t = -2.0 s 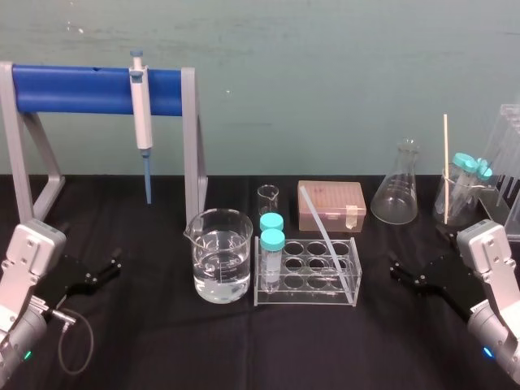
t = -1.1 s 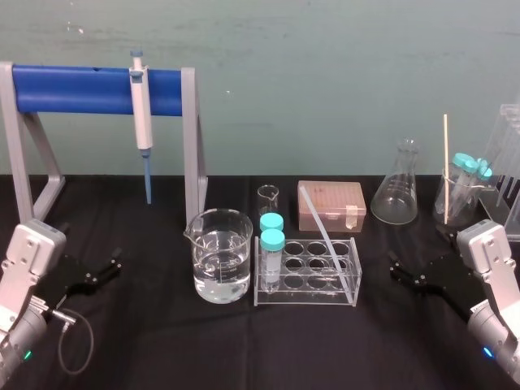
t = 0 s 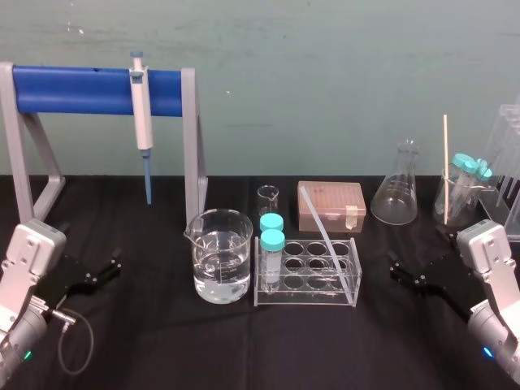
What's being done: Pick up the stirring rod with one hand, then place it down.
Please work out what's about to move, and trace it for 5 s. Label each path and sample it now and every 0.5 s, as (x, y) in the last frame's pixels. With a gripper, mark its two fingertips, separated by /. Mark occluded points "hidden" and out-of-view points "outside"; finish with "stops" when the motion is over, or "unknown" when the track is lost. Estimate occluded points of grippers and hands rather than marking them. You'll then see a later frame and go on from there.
robot's right gripper: (390, 251)/(434, 229) (392, 244)/(437, 220) (365, 226)/(406, 195) (340, 217)/(374, 184) (316, 211)/(346, 180) (301, 213)/(326, 186) (294, 218)/(317, 193) (294, 220)/(317, 196) (294, 220)/(317, 196) (298, 215)/(312, 200) (306, 210)/(309, 207)

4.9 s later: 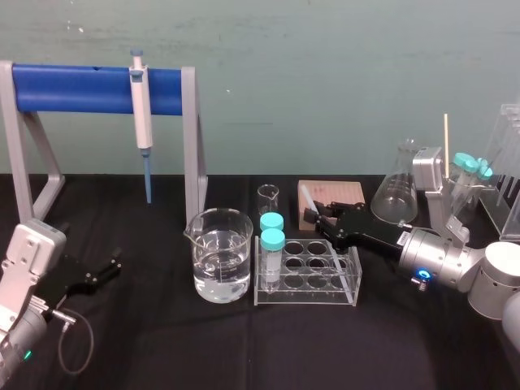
translucent white stirring rod: (327, 244) (329, 244) (336, 221) (343, 199) (351, 189) (356, 197) stops
robot's right gripper: (304, 211)/(309, 205) (307, 210)/(309, 207) (310, 193)/(313, 191) (322, 161)/(324, 158) (342, 152)/(345, 149) (348, 165)/(351, 163) stops

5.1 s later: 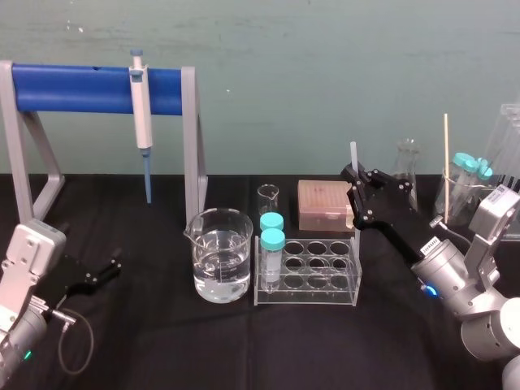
translucent white stirring rod: (356, 199) (356, 199) (356, 199) (356, 199) (353, 200) (347, 204) (342, 212) (337, 221) (331, 231) (331, 232) (330, 239)
robot's right gripper: (346, 165)/(350, 163) (346, 165)/(350, 163) (346, 165)/(350, 163) (346, 165)/(350, 163) (346, 165)/(350, 163) (338, 169)/(341, 166) (322, 177)/(325, 174) (320, 187)/(323, 185) (319, 197)/(322, 194) (319, 197)/(322, 195) (313, 198)/(324, 190)

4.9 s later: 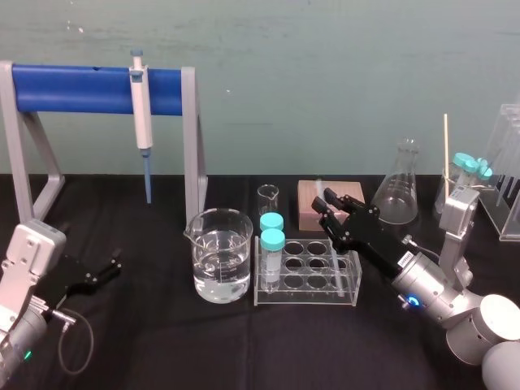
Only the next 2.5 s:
robot's right gripper: (315, 198)/(323, 191) (306, 202)/(328, 185) (304, 205)/(333, 182) (345, 178)/(384, 165) (377, 192)/(417, 192) (376, 192)/(416, 191)

